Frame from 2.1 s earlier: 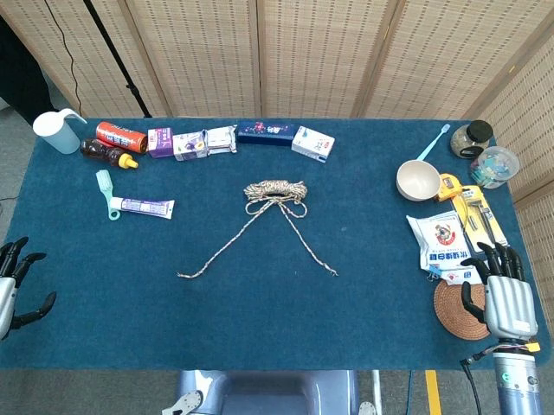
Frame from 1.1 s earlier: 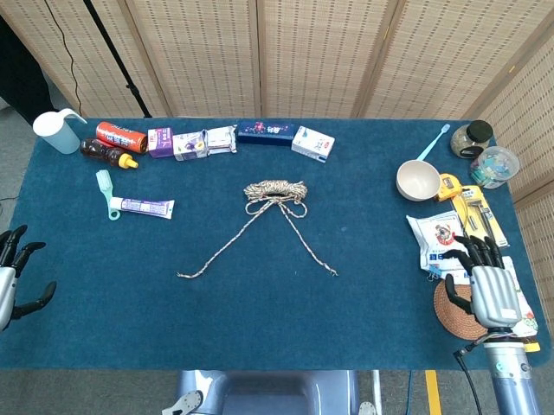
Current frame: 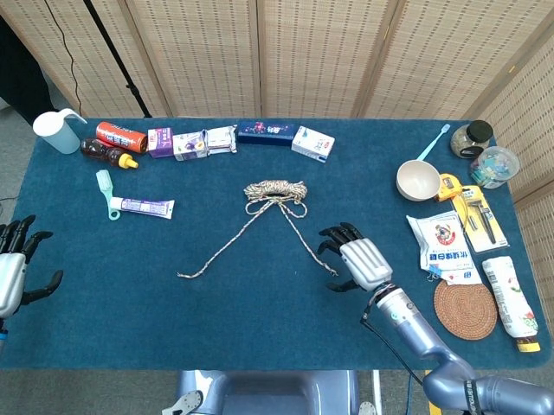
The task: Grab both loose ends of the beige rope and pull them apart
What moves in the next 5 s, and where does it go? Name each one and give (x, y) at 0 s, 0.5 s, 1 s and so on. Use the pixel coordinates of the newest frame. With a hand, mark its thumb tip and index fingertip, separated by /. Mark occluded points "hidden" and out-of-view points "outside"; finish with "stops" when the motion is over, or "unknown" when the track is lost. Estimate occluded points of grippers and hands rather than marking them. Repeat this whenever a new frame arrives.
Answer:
right robot hand: (328, 285)/(318, 253) (318, 280)/(310, 250) (319, 275)/(313, 246) (322, 271)/(316, 244) (331, 261)/(328, 234) (342, 251)/(340, 228) (336, 251)/(334, 236) (335, 250)/(334, 240) (337, 247)/(335, 241) stops

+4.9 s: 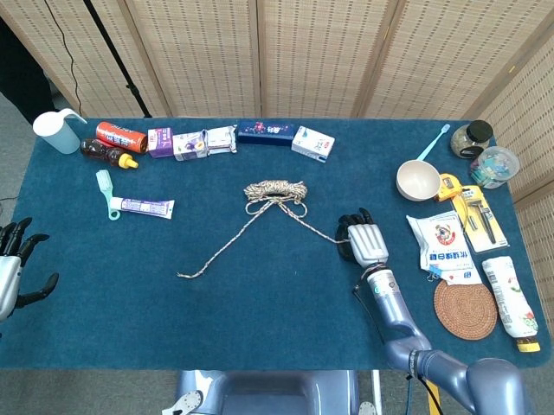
left robot hand: (57, 274)/(49, 237) (60, 272)/(53, 237) (94, 280)/(95, 253) (125, 277)/(126, 257) (159, 277)/(160, 260) (174, 283)/(176, 266) (181, 281)/(182, 269) (184, 281)/(187, 272) (186, 279)/(188, 273) (186, 277)/(187, 273) (176, 273)/(177, 269)

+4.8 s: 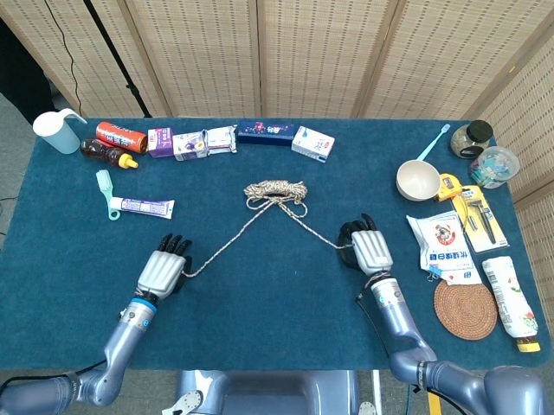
beige rope bundle: (271, 207) (269, 207) (267, 208) (263, 210) (258, 211) (256, 213) (259, 214) (260, 216) (260, 219) stops
left robot hand: (185, 275)/(186, 271) (166, 270)/(167, 266) (142, 265)/(143, 261) (103, 264)/(105, 260) (59, 266)/(61, 262) (46, 265)/(47, 261) (83, 262)/(84, 258) (117, 267)/(120, 243) (124, 275)/(127, 225) (88, 279)/(84, 227) (64, 285)/(54, 235)
right robot hand: (339, 249)/(338, 245) (344, 246)/(342, 241) (351, 243)/(349, 238) (373, 237)/(372, 233) (397, 234)/(396, 229) (404, 235)/(403, 231) (377, 244)/(375, 239) (358, 257)/(353, 232) (358, 268)/(350, 217) (383, 269)/(381, 217) (411, 270)/(414, 222)

